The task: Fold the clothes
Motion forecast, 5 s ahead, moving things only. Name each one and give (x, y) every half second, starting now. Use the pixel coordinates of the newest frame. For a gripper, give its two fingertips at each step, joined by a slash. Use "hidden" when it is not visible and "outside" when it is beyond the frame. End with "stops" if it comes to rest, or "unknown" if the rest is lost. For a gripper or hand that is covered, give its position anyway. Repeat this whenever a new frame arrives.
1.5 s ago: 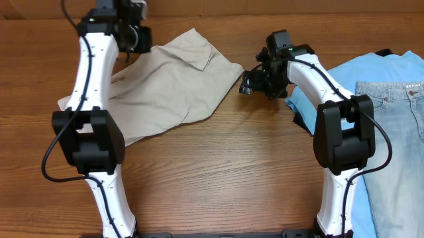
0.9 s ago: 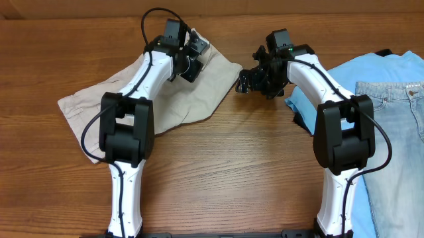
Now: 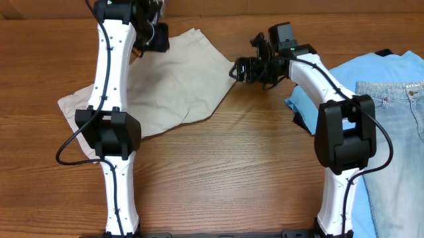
beige shorts: (156, 97) (156, 97) (156, 97) (156, 97) (156, 98) (178, 109) (184, 111) stops
robot's left gripper: (160, 46)/(170, 46) (164, 65)/(172, 64) (143, 47)/(143, 47) (124, 79)/(126, 79) (114, 74)/(118, 72) (112, 73)/(119, 71) (95, 92)/(109, 87) (76, 101)/(89, 91) (90, 97)/(105, 91) (97, 95)/(97, 95) (94, 99)/(94, 99)
robot's right gripper: (230, 75)/(253, 76) (215, 79)/(239, 78) (227, 77)/(250, 80) (223, 71)/(244, 75) (214, 84)/(217, 85) (242, 115)/(261, 120) (251, 63)/(272, 67) (241, 58)/(265, 59) (237, 68)/(260, 69) (237, 63)/(259, 64) (240, 66)/(246, 66)

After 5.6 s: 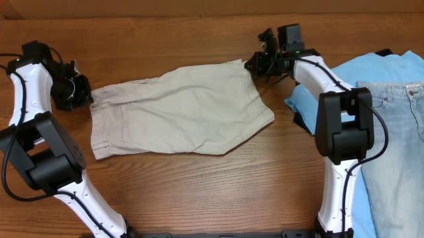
robot's left gripper: (92, 101)/(92, 101) (92, 102)/(93, 101) (104, 80)/(105, 80) (143, 105)/(145, 105) (146, 107)/(147, 107) (158, 144)/(159, 144) (134, 132)/(134, 132) (136, 135)/(137, 134) (134, 126)/(136, 125) (126, 105)/(132, 103) (126, 107)/(132, 105)
robot's right gripper: (247, 65)/(247, 65) (245, 48)/(258, 51) (255, 80)/(260, 81) (256, 114)/(257, 115) (261, 114)/(264, 114) (248, 115)/(252, 115) (248, 128)/(256, 128) (237, 142)/(253, 142) (203, 144)/(218, 153) (205, 153)/(215, 161) (206, 150)/(209, 153)

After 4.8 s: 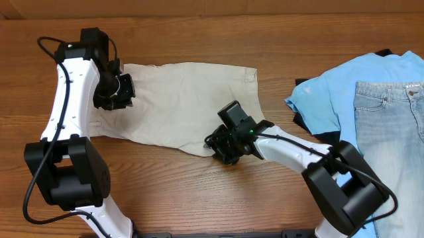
beige shorts: (179, 106) (181, 110) (193, 119) (195, 121) (195, 121) (195, 121) (201, 122) (196, 124) (167, 118) (190, 120) (204, 130)
robot's left gripper: (126, 106)/(132, 105) (123, 108)/(130, 106) (125, 119)/(133, 117) (116, 124)/(132, 119) (99, 123)/(124, 115) (111, 118)/(133, 113) (131, 113)/(142, 110) (130, 125)/(132, 124) (107, 81)/(109, 80) (176, 85)/(179, 85) (205, 109)/(207, 109)
robot's right gripper: (204, 148)/(213, 157) (216, 157)/(216, 157) (228, 167)/(230, 168) (226, 147)/(235, 151) (217, 130)/(227, 132) (214, 127)/(226, 133) (215, 132)/(227, 140) (218, 136)/(228, 142) (228, 125)/(245, 132) (263, 109)/(280, 120) (265, 110)/(281, 120)

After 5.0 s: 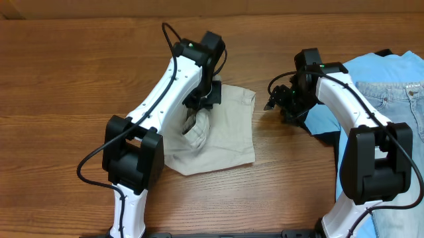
beige shorts: (205, 130) (197, 124) (200, 121) (207, 128) (210, 130) (211, 129) (212, 130) (213, 132) (215, 134) (215, 134) (219, 130)
robot's left gripper: (205, 108)/(208, 108) (164, 77)/(167, 77) (185, 79)/(187, 79) (211, 103)/(214, 103) (209, 107)/(220, 107) (198, 112)/(209, 113) (183, 101)/(184, 101) (177, 118)/(177, 118) (173, 99)/(180, 99) (186, 150)/(186, 150) (163, 171)/(163, 171)
robot's right gripper: (265, 110)/(281, 120) (250, 120)/(251, 120) (241, 134)/(241, 134) (241, 134)/(241, 134) (266, 107)/(267, 107) (268, 111)/(271, 112) (237, 136)/(237, 136) (242, 152)/(243, 152) (243, 117)/(243, 117) (245, 109)/(245, 109) (248, 106)/(249, 105)

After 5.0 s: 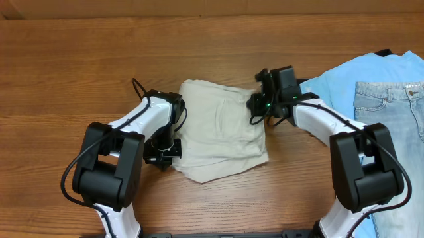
beige shorts: (219, 130) (218, 126) (216, 123) (214, 119) (194, 112) (194, 113) (195, 114) (195, 115) (195, 115) (197, 114) (199, 111)
robot's left gripper: (163, 171)/(163, 171) (175, 137)/(190, 137) (192, 156)/(192, 156) (172, 142)/(172, 142) (121, 75)/(126, 72) (166, 94)/(166, 94) (177, 147)/(177, 147) (149, 122)/(165, 119) (152, 133)/(179, 122) (158, 149)/(179, 133) (169, 132)/(185, 114)
robot's right gripper: (248, 106)/(249, 105) (259, 96)/(264, 97) (267, 92)/(273, 92) (267, 94)/(273, 94) (257, 93)/(264, 92) (243, 110)/(245, 110) (242, 119)/(244, 118) (236, 117)/(238, 116) (219, 113)/(222, 114) stops

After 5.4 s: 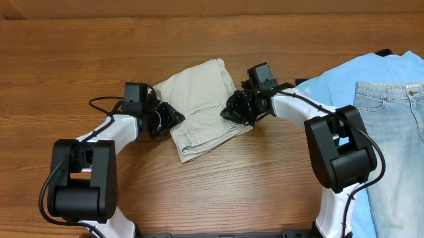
beige shorts: (201, 109) (197, 109) (141, 68) (90, 83) (86, 74) (81, 64) (79, 61) stops
robot's left gripper: (178, 123)/(183, 118) (173, 120)/(174, 119) (117, 67)/(118, 66) (71, 97)/(72, 95) (58, 82)/(56, 65) (84, 104)/(93, 82) (85, 53)/(120, 59) (83, 66)/(131, 84) (89, 63)/(133, 79) (99, 61)/(137, 74) (110, 66)/(143, 75)
robot's right gripper: (221, 115)/(224, 117) (221, 119)/(222, 120) (232, 107)/(235, 108) (235, 112)/(238, 114) (236, 114)/(240, 115) (237, 115)/(240, 116) (245, 84)/(254, 83) (271, 83)/(308, 67) (269, 87)/(305, 75) (290, 104)/(332, 84) (281, 140)/(316, 122)

